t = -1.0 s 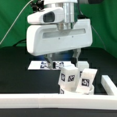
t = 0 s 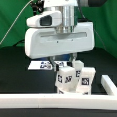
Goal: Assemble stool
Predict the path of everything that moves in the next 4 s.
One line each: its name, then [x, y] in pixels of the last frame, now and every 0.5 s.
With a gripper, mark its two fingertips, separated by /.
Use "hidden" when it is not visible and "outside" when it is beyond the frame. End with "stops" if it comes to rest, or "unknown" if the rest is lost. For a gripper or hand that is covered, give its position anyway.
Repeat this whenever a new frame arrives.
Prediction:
white stool leg: [65, 79] [66, 79] [68, 79] [70, 79] [72, 78] [76, 78] [79, 77] stops
round white stool seat: [74, 91] [77, 91] [81, 91] [83, 91] [84, 91] [89, 91] [93, 91] stops
white stool leg: [85, 81] [89, 81] [94, 80] [96, 80] [98, 80] [100, 81] [101, 83] [101, 83] [100, 83]
white stool leg: [77, 73] [79, 73] [81, 73] [83, 73] [84, 73] [93, 73] [99, 74] [100, 74] [101, 74]
gripper: [57, 71]/[68, 68] [58, 70]/[70, 70] [65, 70]/[76, 71] [66, 69]/[75, 71] [74, 69]/[78, 71] [82, 68]/[82, 71] [87, 68]/[82, 71] [87, 68]/[82, 70] [86, 58]/[78, 62]

